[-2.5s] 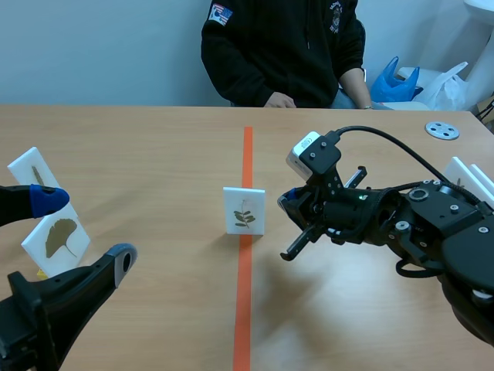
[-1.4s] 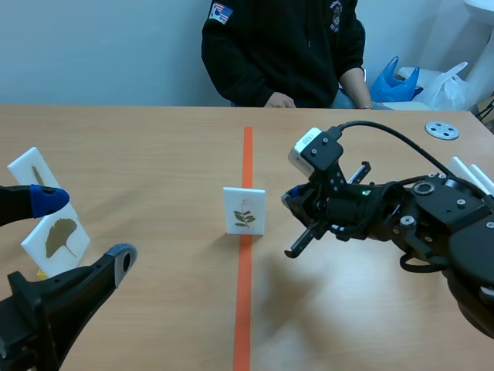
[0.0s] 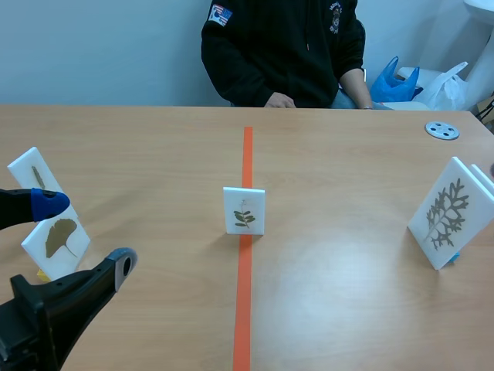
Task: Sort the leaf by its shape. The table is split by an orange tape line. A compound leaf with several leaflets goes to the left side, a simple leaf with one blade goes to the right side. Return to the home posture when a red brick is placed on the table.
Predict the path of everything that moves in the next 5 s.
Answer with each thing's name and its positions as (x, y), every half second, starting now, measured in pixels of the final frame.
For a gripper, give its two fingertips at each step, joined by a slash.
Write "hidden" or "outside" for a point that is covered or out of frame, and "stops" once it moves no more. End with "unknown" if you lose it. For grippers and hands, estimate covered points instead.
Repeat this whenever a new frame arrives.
robot's right gripper: outside outside (471, 176)/outside (469, 167)/outside (392, 178)/(457, 148) (338, 193)/(389, 163) (276, 211)/(320, 177) (228, 228)/(271, 191) (218, 228)/(258, 196) (229, 221)/(243, 210) (235, 217)/(238, 214)

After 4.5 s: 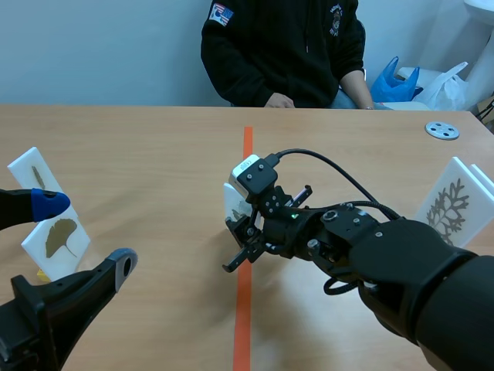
small white tile with green compound leaf: (243, 209) (240, 208) (254, 179) (337, 160) (412, 184) (438, 212) (440, 240) (436, 268) stops
robot's right gripper: (229, 221)/(243, 210) (235, 217)/(238, 214) (250, 185)/(253, 182) (327, 162)/(331, 160) (399, 184)/(404, 182) (425, 211)/(430, 210) (430, 240)/(435, 240) (429, 267)/(433, 267) (424, 266)/(438, 266) (403, 259)/(462, 256) (401, 242)/(460, 238)

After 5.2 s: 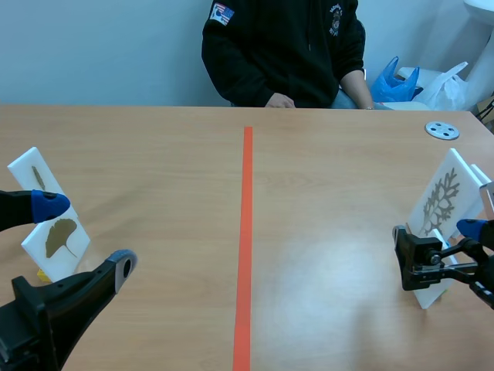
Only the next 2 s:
robot's right gripper: (398, 231)/(458, 226) (386, 208)/(450, 195) (392, 168)/(487, 135) (339, 217)/(426, 180) (312, 255)/(392, 221)

